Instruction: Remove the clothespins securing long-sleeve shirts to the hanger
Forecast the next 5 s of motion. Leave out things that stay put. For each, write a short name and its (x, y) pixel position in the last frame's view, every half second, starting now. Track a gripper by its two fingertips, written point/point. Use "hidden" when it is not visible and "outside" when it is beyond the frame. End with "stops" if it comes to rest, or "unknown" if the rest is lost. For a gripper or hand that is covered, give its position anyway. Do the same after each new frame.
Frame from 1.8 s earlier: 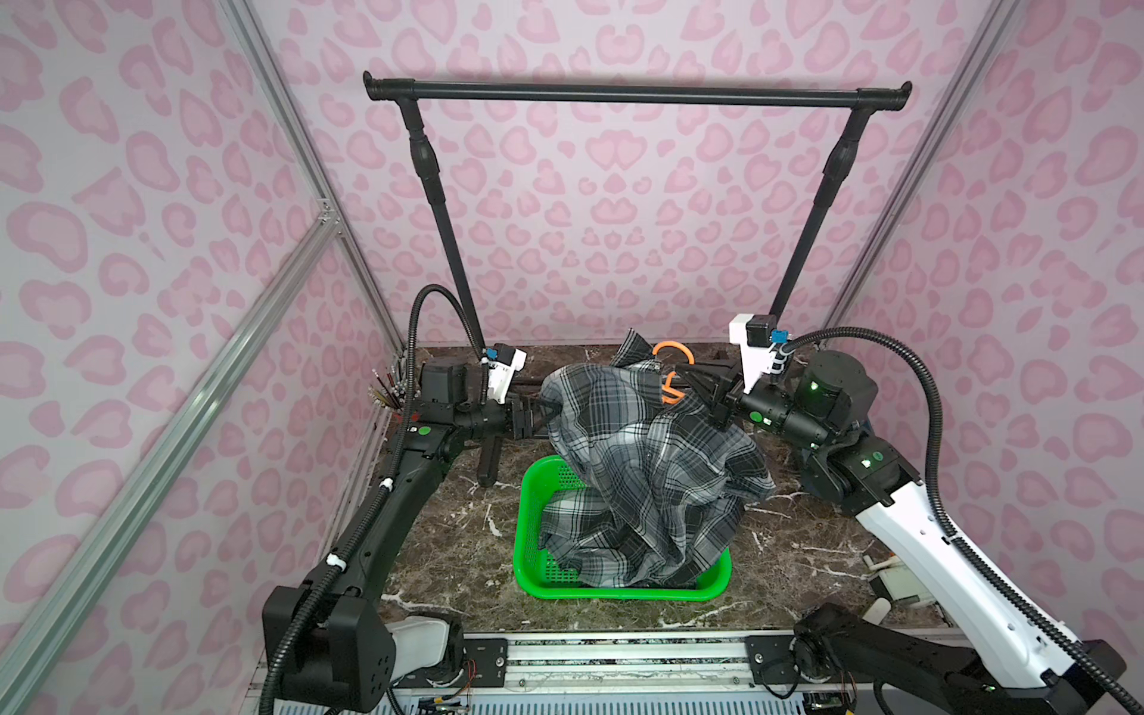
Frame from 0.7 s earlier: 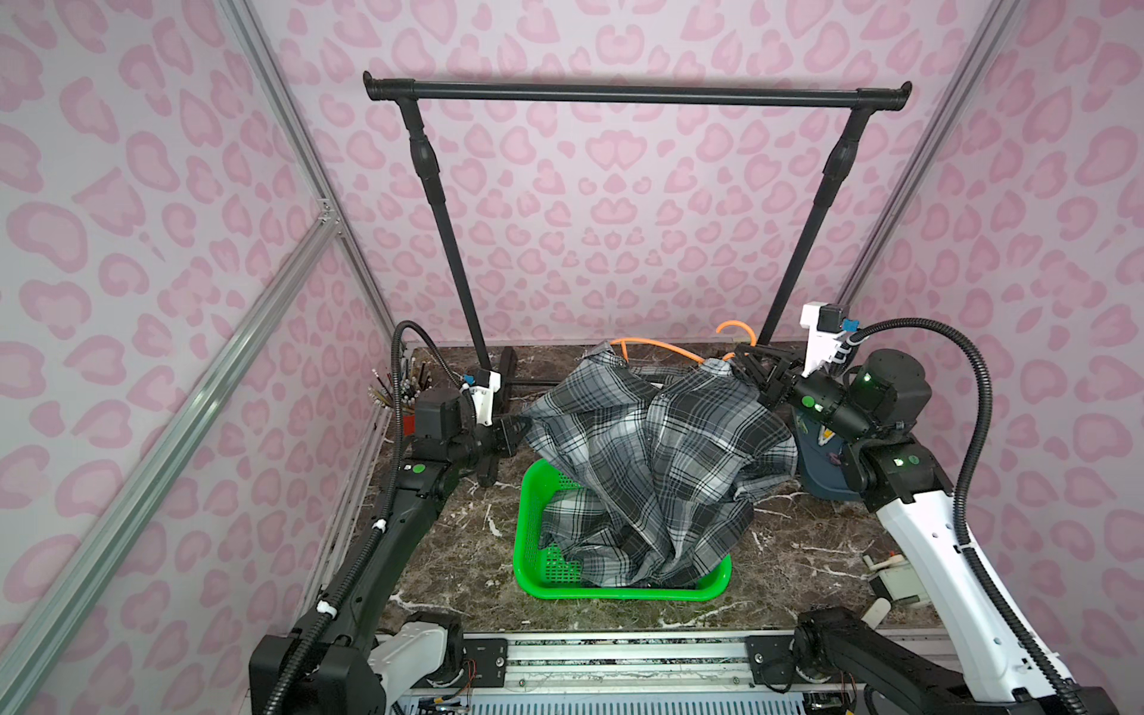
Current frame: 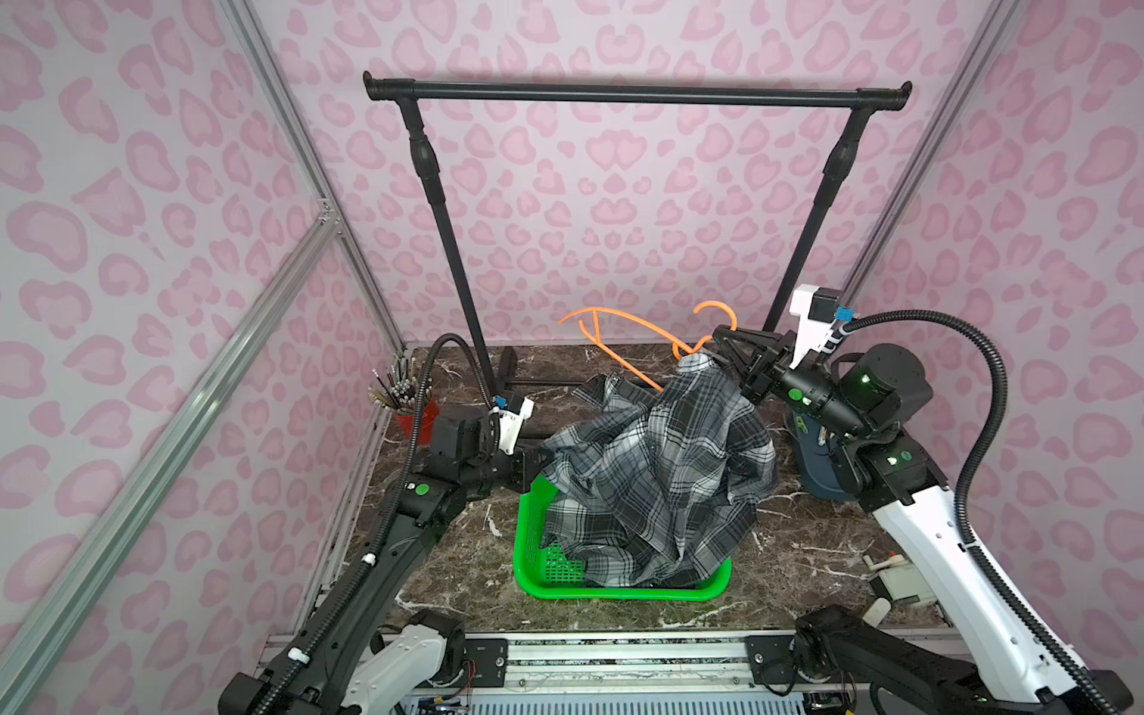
orange plastic hanger: (679, 359) (660, 357) (650, 381) (641, 400) (634, 412) (623, 415) (617, 416) (614, 416) (609, 411) (601, 380) (586, 329)
grey plaid shirt: (660, 475) (656, 479) (655, 486) (654, 491) (654, 493) (653, 492) (651, 492) (651, 492) (656, 490) (665, 495) (644, 504)
robot's left gripper: (549, 454)/(551, 455) (530, 481)/(559, 492) (530, 404)/(566, 442) (558, 352)/(582, 403) (587, 381)/(601, 419) (598, 407)/(600, 412) (582, 406)/(584, 411) (582, 407)/(584, 411) (580, 405)/(582, 410) (557, 376)/(560, 381) (542, 335)/(546, 338)
robot's right gripper: (716, 331)/(717, 330) (692, 330)/(692, 329) (678, 350)/(679, 350) (665, 369)/(666, 368) (655, 376)/(655, 375) (650, 373)/(650, 372) (664, 406)/(686, 375) (729, 435)/(772, 426) (750, 438)/(751, 438) (801, 444)/(801, 444) (677, 440)/(678, 439)

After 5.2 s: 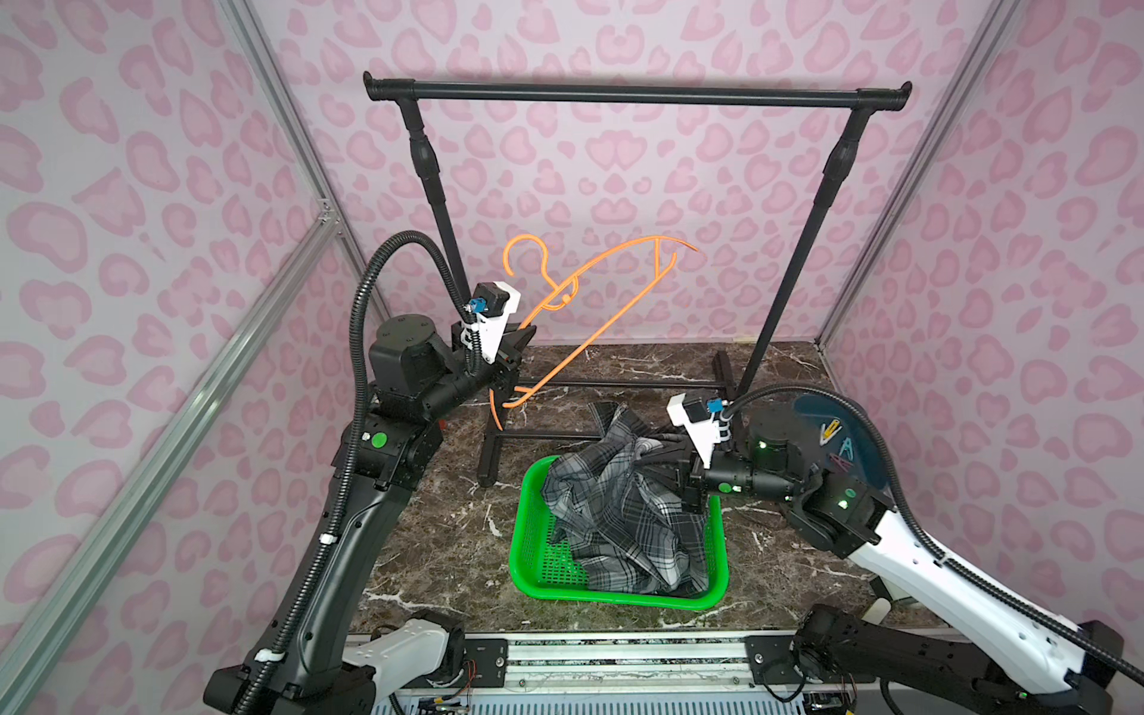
orange plastic hanger: (579, 309) (574, 307) (568, 305) (568, 303) (572, 306) (570, 305) (570, 304) (584, 310) (605, 347) (602, 383) (601, 386)
grey plaid shirt: (627, 506) (629, 508) (632, 509) (638, 509) (636, 509) (631, 511) (631, 526) stops
robot's left gripper: (531, 326)/(536, 329) (524, 324)/(528, 327) (517, 323)/(522, 326) (521, 323)/(525, 326) (523, 325)/(527, 328) (522, 328)/(526, 331) (522, 325)/(527, 328) (536, 327)/(540, 330) (561, 344)/(563, 348) (556, 390)/(558, 394) (557, 385)/(559, 388)
robot's right gripper: (632, 468)/(632, 467) (613, 530)/(613, 530) (605, 503)/(639, 472) (685, 421)/(727, 421) (652, 439)/(681, 445) (643, 423)/(643, 423) (626, 505)/(626, 505) (617, 501)/(638, 479) (713, 442)/(754, 409) (731, 368)/(773, 340) (702, 370)/(720, 339)

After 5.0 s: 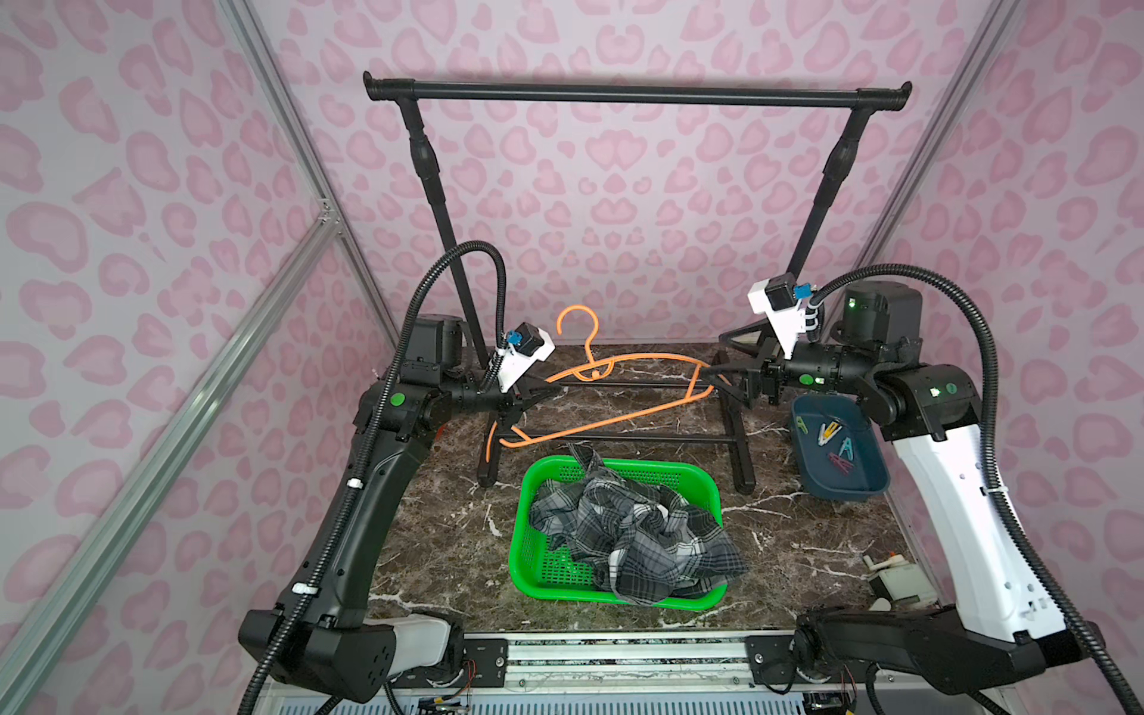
orange plastic hanger: (601, 386) (603, 383) (606, 381) (635, 332) (675, 264) (731, 182) stops
robot's left gripper: (557, 384)/(559, 388) (559, 381)/(561, 385) (556, 377)/(559, 383) (508, 323)/(550, 366) (455, 309)/(513, 330) (450, 313)/(508, 329) (448, 314)/(507, 329) (448, 315)/(506, 330) (446, 314)/(504, 327) (435, 321)/(493, 329) (422, 390)/(474, 387)
robot's right gripper: (700, 371)/(717, 340) (671, 381)/(678, 363) (673, 378)/(674, 376) (699, 357)/(701, 355) (725, 301)/(731, 299) (767, 233)/(774, 232) (759, 227)/(765, 226) (738, 245)/(775, 237) (740, 301)/(802, 285) (760, 379)/(818, 367) (761, 435)/(810, 438)

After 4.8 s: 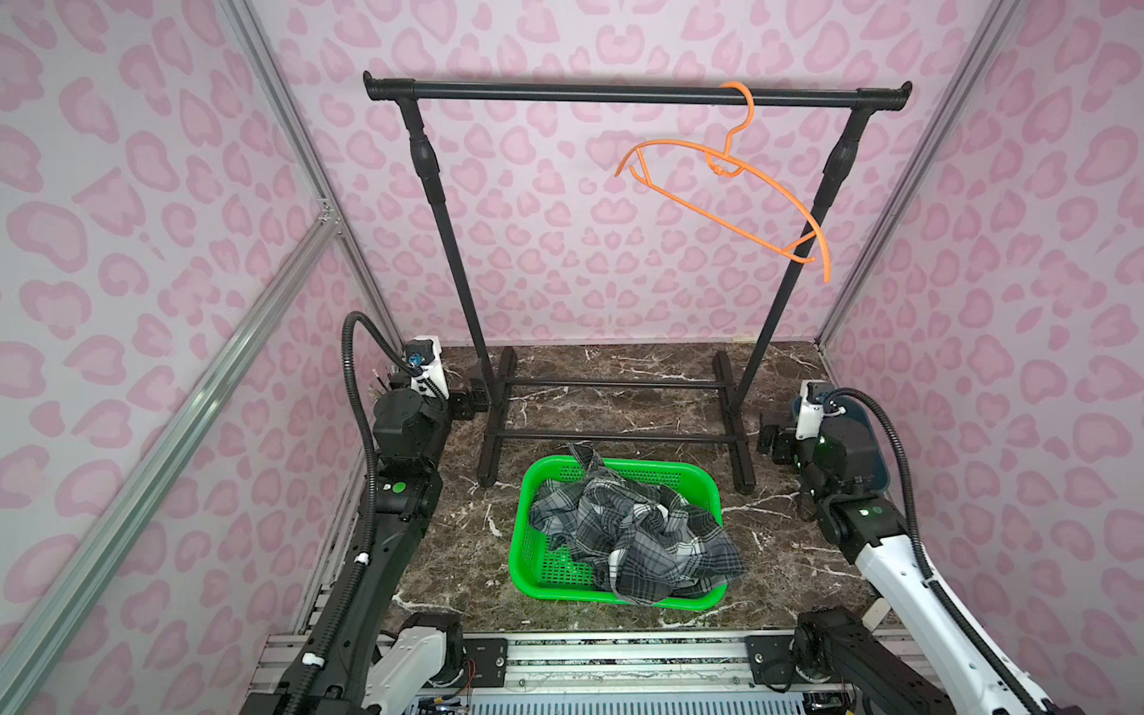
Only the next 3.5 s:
robot's left gripper: (425, 361)/(479, 361) (421, 421)/(469, 415) (424, 433)/(470, 426) (439, 446)/(482, 441) stops
robot's right gripper: (761, 413)/(813, 413) (755, 444)/(800, 447) (740, 441)/(783, 437) (741, 433)/(785, 431) (744, 433)/(788, 432) (745, 441)/(789, 440) (750, 430)/(794, 433) (750, 430)/(794, 433)

